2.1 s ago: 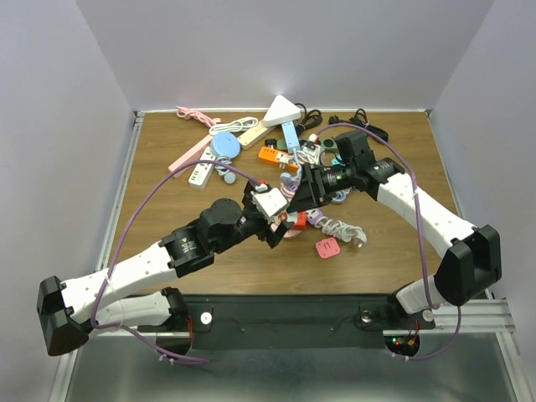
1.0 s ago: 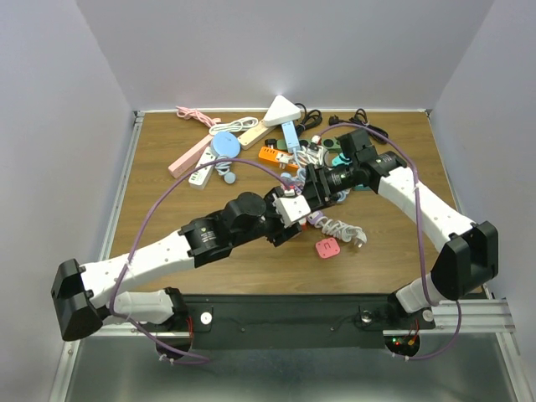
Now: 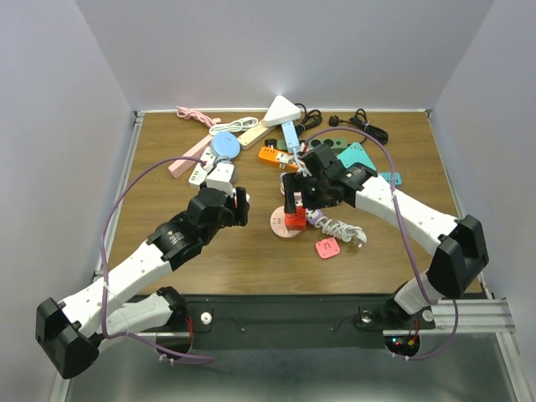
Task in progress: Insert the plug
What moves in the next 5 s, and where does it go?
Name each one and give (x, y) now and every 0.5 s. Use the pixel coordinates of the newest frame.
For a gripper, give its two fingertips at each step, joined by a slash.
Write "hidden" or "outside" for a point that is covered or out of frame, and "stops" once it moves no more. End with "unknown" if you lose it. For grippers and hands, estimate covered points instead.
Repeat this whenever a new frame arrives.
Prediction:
white cube adapter: (242, 200) (249, 201) (269, 210) (282, 221) (290, 227) (293, 225) (293, 222) (294, 224) (292, 223) (292, 223) (296, 226)
red cube adapter: (295, 219) (296, 219) (303, 218) (316, 218) (316, 220) stops
round pink power socket: (286, 222) (287, 222) (293, 225) (305, 227) (304, 229) (303, 230) stops
robot's left gripper: (227, 201)/(248, 205) (234, 201)/(253, 205) (264, 211)/(280, 223) (275, 216)/(288, 231) (283, 221)/(294, 236) (285, 219)/(296, 236) (288, 212)/(299, 229) (288, 215)/(298, 232) (286, 214)/(297, 231) (286, 214)/(297, 231) (288, 219)/(300, 235)
robot's right gripper: (286, 210)/(313, 205) (285, 223)/(308, 217) (296, 226)/(315, 218) (308, 225)/(325, 216) (309, 228)/(325, 219) (308, 232)/(325, 224) stops

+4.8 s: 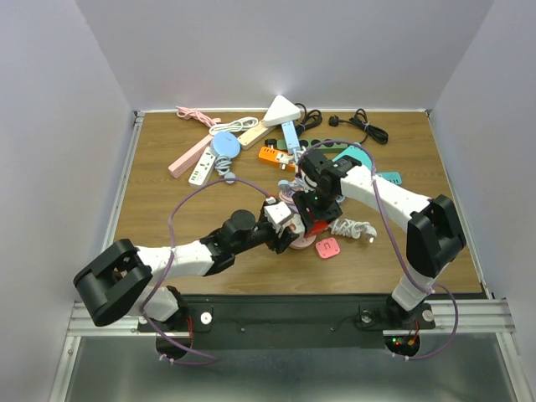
pink square plug adapter: (327, 248) (330, 249) (332, 250) (335, 251) stops
white cube adapter: (295, 225) (299, 227) (303, 228) (308, 227) (314, 226) (323, 223) hidden hidden hidden (302, 216) (279, 206)
red cube adapter: (316, 224) (318, 223) (321, 221) (324, 220) (330, 218) (338, 214) (341, 213) (347, 210) (346, 210) (326, 215) (296, 217)
round pink power socket: (301, 233) (306, 232) (311, 232) (317, 231) (322, 228) (332, 224) (334, 223) (338, 219) (337, 219) (317, 223) (286, 218)
purple power strip: hidden hidden hidden (319, 204) (323, 202) (325, 197) (326, 195) (331, 193) (332, 193) (330, 197) (331, 199)
orange power strip: (279, 159) (279, 159) (279, 159) (279, 159) (280, 159) (284, 159) (286, 159) (291, 158) stops
teal triangular power strip: (354, 160) (355, 160) (355, 159) (356, 158) (358, 158) (363, 157) (365, 157) (369, 155) stops
teal rectangular power strip: (377, 180) hidden hidden hidden hidden (386, 178) (387, 177) (392, 174) stops
robot's left gripper: (287, 218)/(299, 235) (290, 223)/(303, 238) (296, 223)/(309, 237) (300, 223)/(313, 237) (305, 221)/(318, 235) (315, 219)/(328, 233) (319, 220)/(331, 235) (326, 218)/(337, 234) (327, 215)/(338, 230) (299, 219)/(318, 238) (272, 190)/(296, 204)
robot's right gripper: (306, 233)/(323, 227) (309, 235)/(334, 225) (304, 228)/(330, 219) (318, 217)/(345, 213) (322, 220)/(344, 216) (328, 215)/(347, 212) (331, 214)/(350, 211) (337, 210)/(356, 209) (337, 209)/(356, 208) (320, 219)/(335, 219) (290, 232)/(304, 230)

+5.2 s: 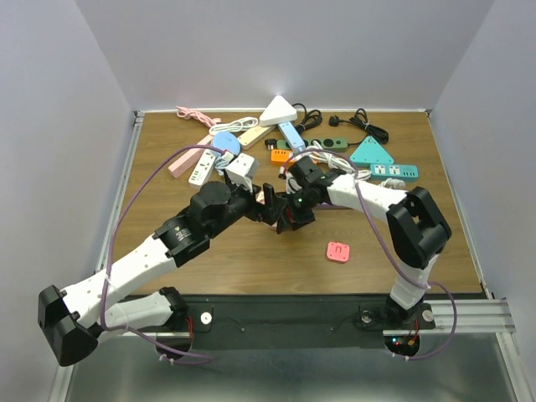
pink square plug adapter: (338, 252) (338, 252) (338, 252) (338, 252) (338, 252) hidden (347, 260) (371, 276) stops
white cube adapter: (264, 199) hidden hidden (255, 176) stops
red cube adapter: (283, 217) hidden (268, 190) (267, 191) (266, 191) (266, 191) (266, 191) (266, 191) (266, 191) hidden hidden
round pink power socket: (273, 214) hidden hidden (260, 193) (260, 193) (260, 193) (260, 193) (260, 193) (260, 193) (260, 193) hidden
robot's left gripper: (261, 188)/(287, 200) (255, 196)/(281, 207) (271, 198)/(296, 210) (317, 242)/(340, 259) (331, 242)/(354, 257) (326, 244)/(350, 258) (343, 244)/(343, 244) (324, 235)/(336, 242) (325, 248)/(347, 264) (288, 202)/(312, 211) (288, 205)/(311, 215)
robot's right gripper: (276, 232)/(290, 229) (252, 217)/(270, 212) (284, 216)/(307, 210) (350, 188)/(376, 197) (355, 184)/(380, 194) (358, 182)/(383, 192) (358, 182)/(384, 192) (367, 171)/(393, 181) (368, 180)/(393, 193) (372, 228)/(397, 246) (358, 265)/(383, 283)

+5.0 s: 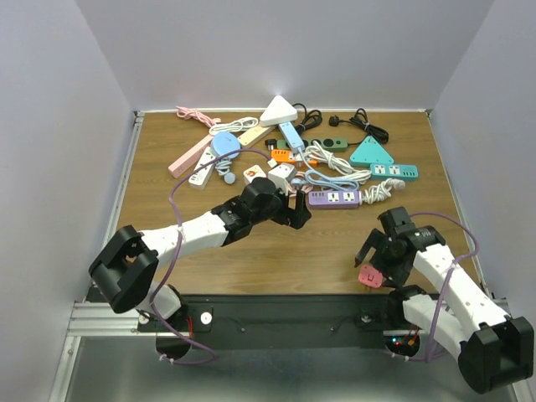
pink square plug adapter: (371, 276) (371, 276) (371, 276) (371, 276) (369, 276) (340, 270) (340, 270) (340, 270) (338, 274) (338, 275) (332, 269)
robot's left gripper: (288, 205)/(310, 215) (289, 203)/(311, 213) (287, 200)/(309, 209) (287, 199)/(308, 209) (284, 194)/(306, 204) (279, 190)/(302, 200) (271, 194)/(294, 203) (270, 196)/(293, 205) stops
robot's right gripper: (358, 265)/(384, 283) (358, 256)/(382, 274) (363, 252)/(388, 268) (359, 259)/(385, 274) (353, 263)/(380, 277) (321, 246)/(348, 256) (320, 244)/(348, 249) (320, 259)/(348, 259) (320, 271)/(347, 269) (325, 276)/(354, 275) (325, 270)/(346, 269)

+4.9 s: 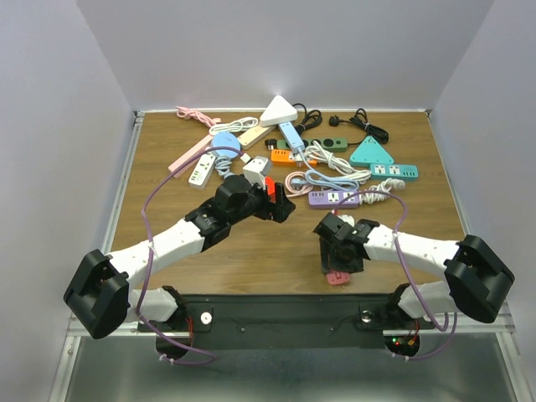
pink square plug adapter: (338, 275) (310, 245) (293, 204) (287, 198) (288, 201) (289, 201) (293, 206) (296, 211) (297, 215) (307, 213) (331, 200)
robot's left gripper: (272, 198)/(294, 206) (266, 202)/(288, 213) (270, 201)/(289, 215) (268, 194)/(290, 203) (278, 196)/(289, 200) (286, 195)/(290, 197) (290, 206)/(294, 210) (291, 207)/(294, 212) (291, 209)/(294, 214) (282, 199)/(299, 218) (282, 199)/(300, 217)
robot's right gripper: (327, 271)/(348, 271) (301, 240)/(322, 240) (284, 194)/(304, 197) (275, 191)/(294, 196) (274, 195)/(292, 201) (278, 191)/(295, 196) (285, 189)/(308, 196) (283, 203)/(304, 207) (287, 207)/(302, 210) (292, 214)/(308, 217) (326, 191)/(345, 194)

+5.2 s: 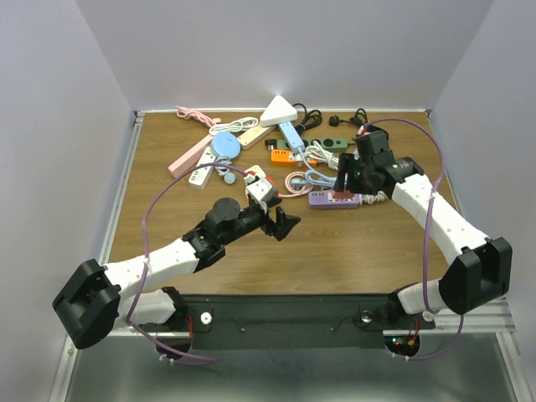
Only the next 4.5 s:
pink square plug adapter: (343, 193) (356, 199) (351, 193) (350, 195) (351, 197) (352, 199) (353, 201) (355, 203) stops
robot's left gripper: (282, 199)/(300, 217) (279, 203)/(298, 217) (274, 203)/(295, 213) (270, 200)/(291, 209) (269, 200)/(290, 209) (269, 200)/(290, 209) (274, 198)/(296, 206) (300, 191)/(320, 197) (306, 196)/(324, 202) (315, 195)/(323, 197)
robot's right gripper: (338, 187)/(358, 189) (350, 194)/(370, 195) (346, 186)/(365, 187) (344, 189)/(364, 189) (346, 191)/(366, 191) (348, 194)/(368, 194) (348, 194)/(367, 195) stops

